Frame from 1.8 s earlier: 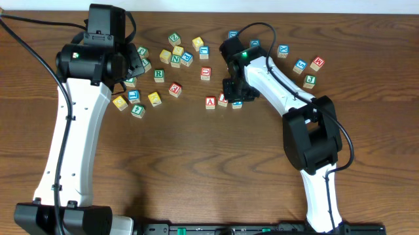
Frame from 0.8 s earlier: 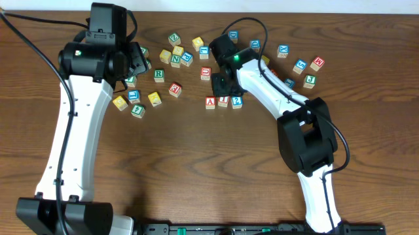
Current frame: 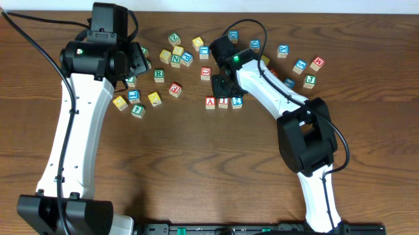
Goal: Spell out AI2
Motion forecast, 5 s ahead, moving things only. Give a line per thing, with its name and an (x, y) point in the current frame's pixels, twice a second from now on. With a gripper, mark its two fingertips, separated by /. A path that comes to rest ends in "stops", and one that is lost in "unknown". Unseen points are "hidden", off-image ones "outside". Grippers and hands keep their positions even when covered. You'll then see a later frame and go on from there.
blue number 2 block: (237, 102) (237, 102) (237, 102) (237, 102) (237, 102) (236, 102) (232, 103) (227, 103) (225, 104) (225, 104) hidden
robot's right gripper: (225, 93)/(225, 93) (222, 93)/(222, 93) (221, 94)/(221, 94) (235, 90)/(236, 90) (248, 95)/(249, 95) (244, 101)/(245, 101) (240, 101)/(240, 101) (233, 102)/(234, 102) (231, 94)/(234, 94) (225, 103)/(225, 103) (220, 110)/(220, 110)

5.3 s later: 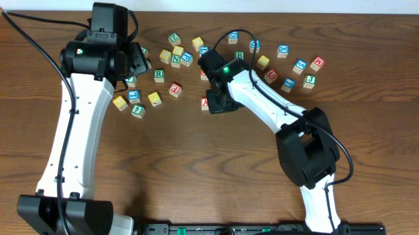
robot's left gripper: (115, 68)/(138, 61) (115, 68)/(138, 61) (115, 68)/(138, 61) (113, 64)/(137, 56) (97, 64)/(120, 54) stops
robot's right gripper: (224, 108)/(224, 108) (225, 111)/(225, 111) (225, 109)/(225, 109) (222, 106)/(222, 106) (196, 85)/(196, 85) (193, 100)/(193, 100) (198, 100)/(199, 100) (199, 99)/(199, 99) (198, 100)/(198, 100) (200, 102)/(200, 102) (204, 100)/(204, 100)

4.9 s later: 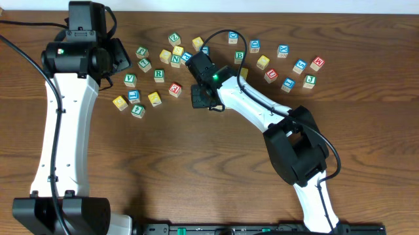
red letter A block: (211, 103) (211, 103) (211, 103) (214, 102) (217, 102) stops
red letter I block: (220, 103) (220, 103) (220, 103) (223, 103) (227, 102) stops
blue number 2 block: (229, 103) (229, 103) (229, 103) (233, 103) (236, 102) stops
robot's left gripper: (98, 66)/(121, 57) (98, 66)/(121, 57) (98, 66)/(121, 57) (98, 67)/(121, 57) (98, 67)/(121, 58) (98, 67)/(121, 58) (98, 67)/(121, 58) (98, 68)/(121, 59) (90, 61)/(117, 55) (69, 66)/(113, 57) (69, 66)/(114, 57)
robot's right gripper: (204, 100)/(204, 100) (205, 100)/(205, 100) (206, 100)/(206, 100) (209, 100)/(209, 100) (210, 101)/(210, 101) (212, 100)/(212, 100) (211, 99)/(212, 99) (221, 78)/(224, 78) (276, 53)/(289, 54) (322, 72)/(369, 72) (338, 115)/(391, 113)

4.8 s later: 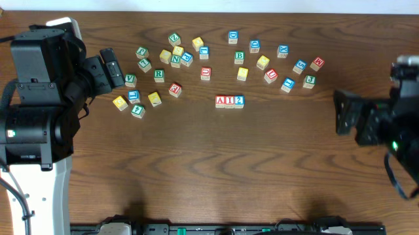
robot's left gripper: (69, 66)/(114, 57) (69, 66)/(114, 57) (69, 66)/(114, 57) (69, 66)/(114, 57) (69, 66)/(114, 57) (69, 66)/(114, 57) (69, 66)/(114, 57) (69, 66)/(114, 57) (55, 82)/(101, 73) (75, 123)/(115, 114) (89, 134)/(124, 127)
robot's right gripper: (336, 96)/(388, 94) (336, 131)/(387, 129) (333, 90)/(384, 87) (318, 99)/(362, 97) (305, 125)/(343, 122) (295, 135)/(331, 131) stops

